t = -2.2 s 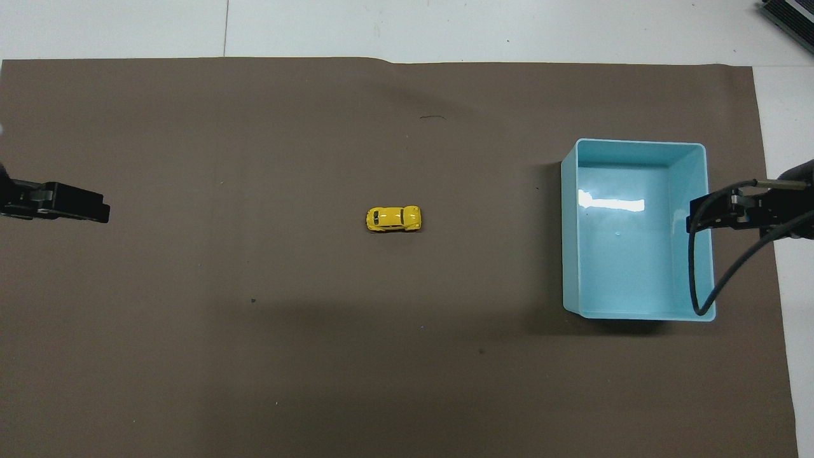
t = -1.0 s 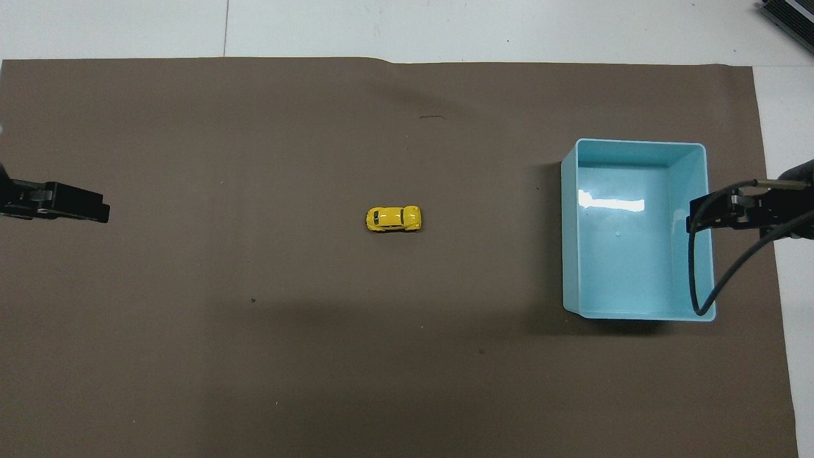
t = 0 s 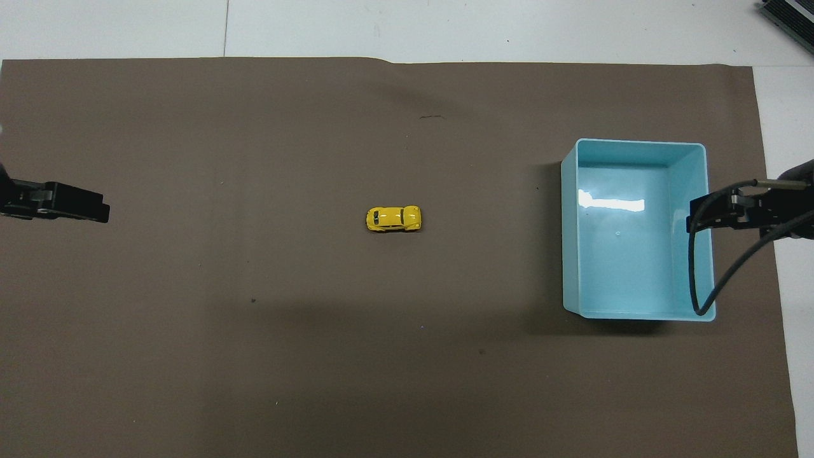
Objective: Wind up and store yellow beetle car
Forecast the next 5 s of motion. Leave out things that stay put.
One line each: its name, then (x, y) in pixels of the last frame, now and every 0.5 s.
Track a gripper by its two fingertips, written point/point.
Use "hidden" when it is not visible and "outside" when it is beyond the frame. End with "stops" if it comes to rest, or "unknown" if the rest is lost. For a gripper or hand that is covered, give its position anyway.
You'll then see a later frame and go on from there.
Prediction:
robot's left gripper: (99, 212)/(27, 210) (99, 212)/(27, 210) (99, 212)/(27, 210) (99, 212)/(27, 210) (100, 212)/(27, 210) (100, 217)/(28, 215) (100, 214)/(27, 217) (99, 205)/(27, 226) (105, 197)/(43, 240) (156, 184)/(115, 239) (186, 170)/(167, 232)

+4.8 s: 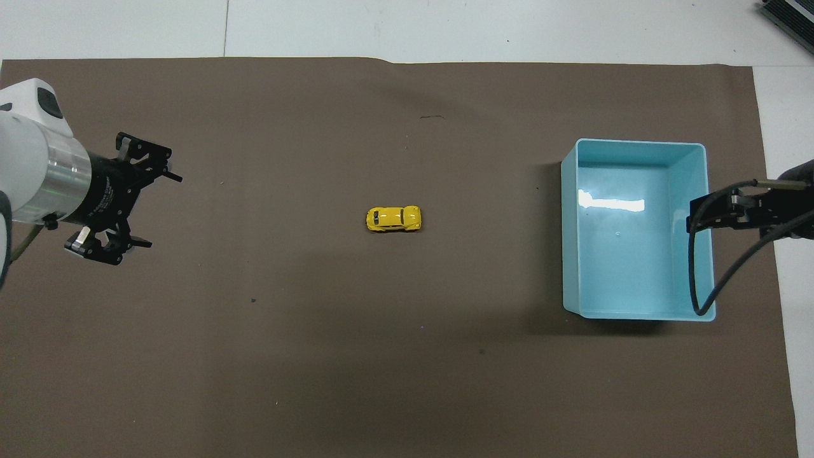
yellow beetle toy car: (394, 219) (394, 219) (394, 219) (394, 219) (394, 219) (394, 219) (394, 218) (388, 216) (365, 213) (331, 211) (320, 210)
robot's left gripper: (172, 177)/(144, 238) (224, 162)/(217, 223) (303, 164)/(310, 218) (356, 180)/(368, 227) (385, 194)/(394, 238) (386, 194)/(394, 235) (393, 204)/(395, 223) (389, 203)/(391, 222) (360, 200)/(363, 218) (324, 196)/(326, 215) (316, 195)/(317, 214)

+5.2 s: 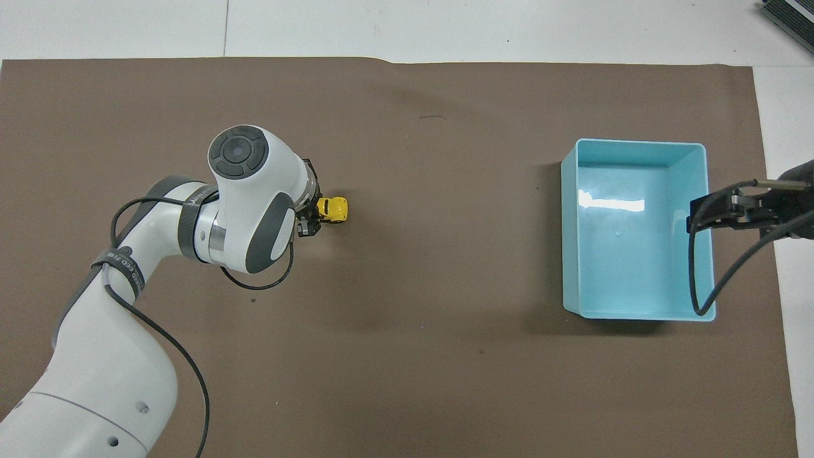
yellow beetle toy car: (320, 210) (416, 213) (527, 216) (534, 216) stops
robot's left gripper: (316, 195)/(317, 214) (297, 174)/(302, 217) (289, 168)/(295, 212) (290, 167)/(295, 212) (287, 162)/(293, 208) (263, 140)/(270, 190) (207, 131)/(206, 188) (145, 120)/(131, 182) (98, 115)/(64, 176) (93, 154)/(33, 190) (87, 183)/(18, 194)
robot's right gripper: (762, 232)/(693, 225) (762, 232)/(693, 225) (762, 232)/(693, 225) (762, 232)/(693, 225) (762, 232)/(693, 225) (762, 232)/(692, 224) (747, 228)/(679, 222) (688, 226)/(625, 209) (650, 227)/(593, 200) (616, 229)/(570, 189) (584, 231)/(554, 184)

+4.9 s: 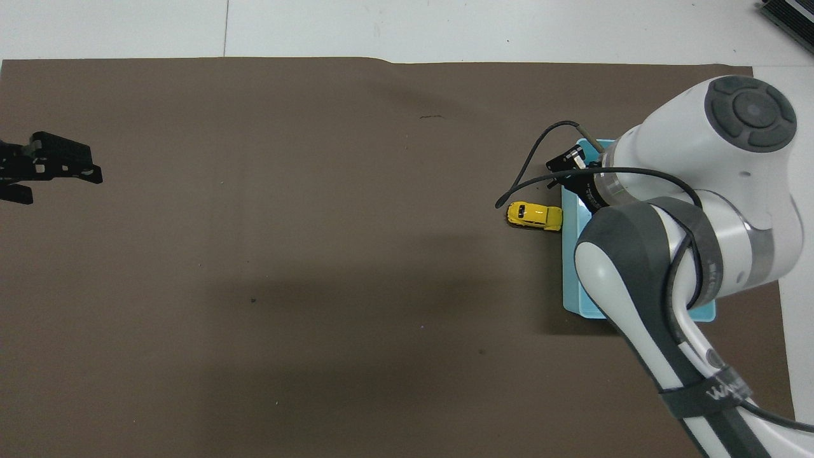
yellow beetle toy car: (534, 216) (534, 216) (534, 216) (534, 216) (534, 216) (534, 216) (534, 216) (534, 220) (530, 226) (517, 218) (512, 209)
robot's left gripper: (92, 173)/(26, 193) (91, 195)/(21, 195) (120, 198)/(51, 195) (114, 194)/(42, 190) (112, 196)/(40, 192) (111, 197)/(39, 194) (103, 196)/(31, 194) stops
robot's right gripper: (590, 231)/(555, 186) (573, 234)/(552, 184) (571, 231)/(562, 178) (566, 231)/(559, 182) (545, 233)/(540, 187) (531, 242)/(527, 198) (533, 243)/(530, 203) (536, 240)/(533, 205) (531, 233)/(528, 213) (519, 226)/(516, 205) (509, 219)/(505, 197)

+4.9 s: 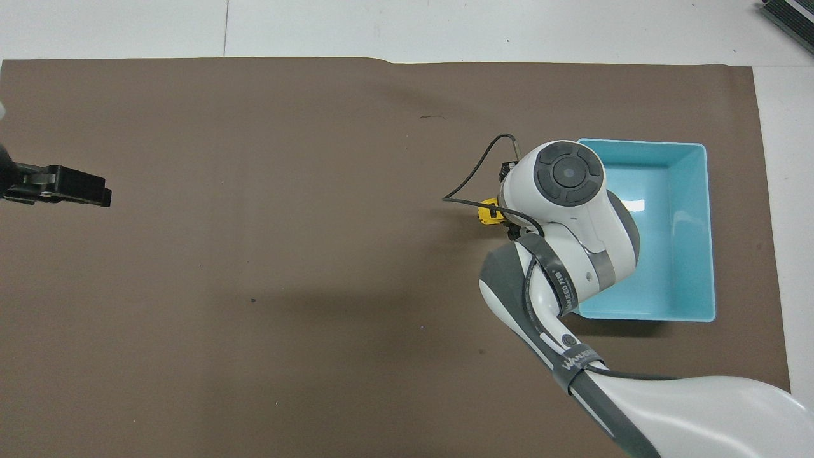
yellow beetle toy car: (507, 210) (523, 207) (544, 211) (580, 211) (625, 212) (664, 218) (656, 229) (642, 236) (636, 238) (630, 246) (625, 249)
robot's right gripper: (509, 220)/(506, 199) (526, 217)/(517, 195) (551, 219)/(535, 199) (590, 217)/(568, 201) (638, 213)/(614, 202) (674, 219)/(649, 212) (664, 230)/(640, 226) (650, 237)/(627, 235) (647, 237)/(625, 236) (639, 246)/(617, 245) (634, 250)/(613, 250)

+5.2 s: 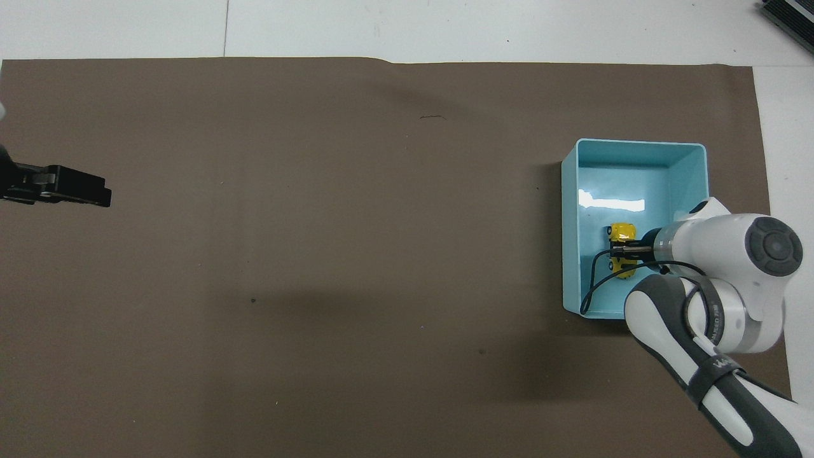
robot's right gripper: (632, 250)/(611, 250) (647, 243)/(603, 243) (666, 225)/(619, 224) (670, 221)/(619, 218) (711, 228)/(651, 224) (703, 241)/(640, 235) (736, 246)/(667, 240) (747, 238)/(676, 232) (745, 223)/(676, 220) (745, 221)/(676, 218) (752, 228)/(682, 225)

